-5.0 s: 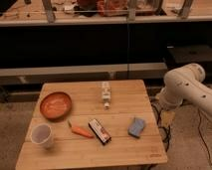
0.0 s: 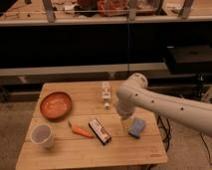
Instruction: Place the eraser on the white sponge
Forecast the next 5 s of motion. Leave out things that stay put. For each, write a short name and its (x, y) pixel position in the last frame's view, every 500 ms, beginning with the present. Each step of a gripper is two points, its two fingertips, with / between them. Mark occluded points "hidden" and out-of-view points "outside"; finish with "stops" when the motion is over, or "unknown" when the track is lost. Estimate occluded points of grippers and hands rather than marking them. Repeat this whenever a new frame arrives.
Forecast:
robot's right gripper: (123, 129)/(113, 108) (120, 131)/(108, 110) (118, 131)/(105, 112) (116, 132)/(102, 114) (114, 133)/(99, 116) (112, 134)/(96, 118) (110, 135)/(94, 120) (110, 136)/(93, 121) (111, 136)/(93, 122) (111, 136)/(92, 123) (110, 136)/(91, 124)

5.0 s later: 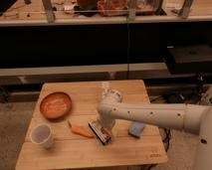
black eraser with white label: (100, 133) (99, 133) (99, 134) (99, 134) (99, 135) (99, 135) (98, 136) (98, 136) stops
robot's right gripper: (110, 136)/(91, 124) (110, 136)/(91, 125) (110, 137)/(90, 126) (109, 137)/(89, 128) (109, 137)/(89, 129) (109, 137)/(88, 131) (109, 137)/(88, 131) (108, 138)/(88, 131) (107, 138)/(86, 132) stops

